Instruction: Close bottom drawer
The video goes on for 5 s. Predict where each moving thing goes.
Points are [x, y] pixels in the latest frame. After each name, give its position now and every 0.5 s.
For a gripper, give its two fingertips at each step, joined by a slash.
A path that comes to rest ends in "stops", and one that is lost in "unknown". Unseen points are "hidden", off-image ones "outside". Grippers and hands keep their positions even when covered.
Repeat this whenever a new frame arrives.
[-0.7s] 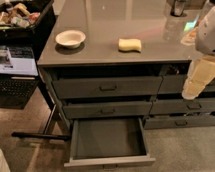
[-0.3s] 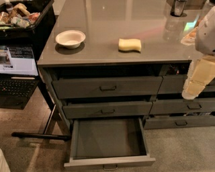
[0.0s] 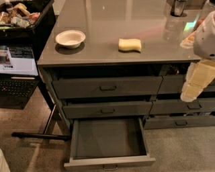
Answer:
robot gripper with yellow fingers: [181, 45]/[185, 100] [174, 70]/[177, 120] [166, 100]/[167, 144] [157, 116]/[159, 157] [153, 122]/[155, 161] [150, 127]/[152, 163] [145, 140]/[146, 166] [140, 152]/[140, 169] [138, 161]/[138, 169] [137, 166]/[138, 169] [136, 165]/[137, 168]

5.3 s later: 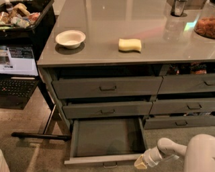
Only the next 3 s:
gray wooden drawer with metal handle: [109, 140] [109, 138] [108, 130] [108, 122] stops
robot gripper with yellow fingers: [135, 164]/[136, 167] [133, 159]/[133, 164] [131, 148]/[131, 163] [129, 138]/[129, 162] [130, 137]/[129, 162] [127, 136]/[126, 153] [127, 132]/[126, 142]

